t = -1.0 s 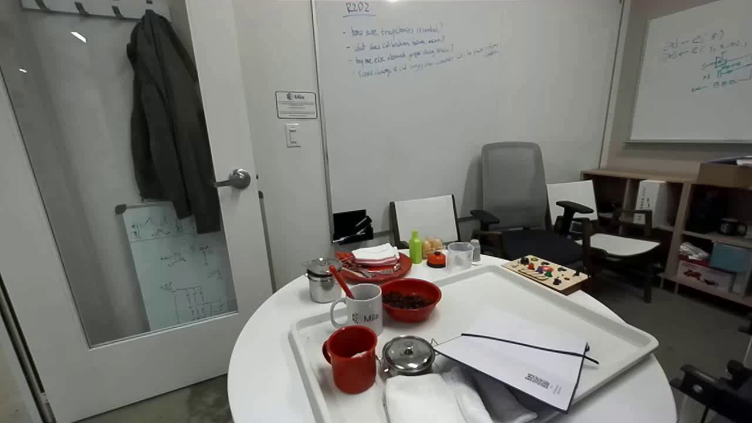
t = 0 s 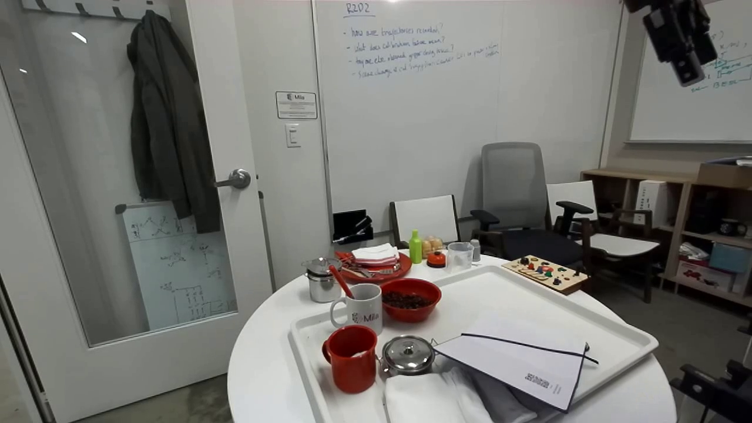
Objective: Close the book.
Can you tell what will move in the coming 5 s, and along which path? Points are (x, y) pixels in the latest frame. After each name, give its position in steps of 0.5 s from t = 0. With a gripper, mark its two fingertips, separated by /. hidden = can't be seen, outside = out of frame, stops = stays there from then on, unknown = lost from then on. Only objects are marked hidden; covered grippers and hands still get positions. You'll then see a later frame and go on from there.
gripper: (710, 61)/(696, 81) (650, 89)/(635, 122) (641, 92)/(628, 125) (548, 155)/(545, 183) (506, 219)/(509, 251) (495, 237)/(499, 270) (499, 264)/(500, 306) (508, 303)/(506, 363) (479, 323)/(473, 381) (475, 323)/(469, 380) (490, 328)/(480, 385)

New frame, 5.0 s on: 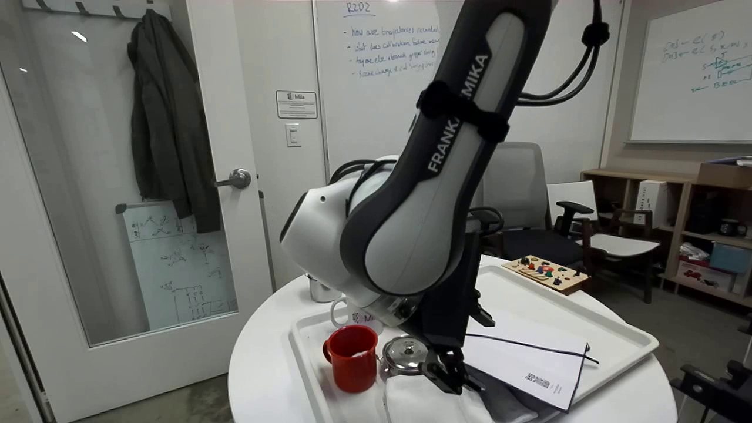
dark blue notebook: (522, 351) (522, 351) (522, 351) (522, 350) (523, 349) (523, 347) (524, 343) (525, 338) (529, 333) stops
gripper: (490, 328)/(480, 385) (498, 329)/(488, 386) (503, 332)/(495, 388) (506, 331)/(498, 385) (509, 322)/(501, 375) (516, 316)/(508, 368) (522, 300)/(512, 351) (535, 286)/(523, 334) (551, 276)/(537, 323) (565, 265)/(549, 311) (576, 256)/(558, 299)

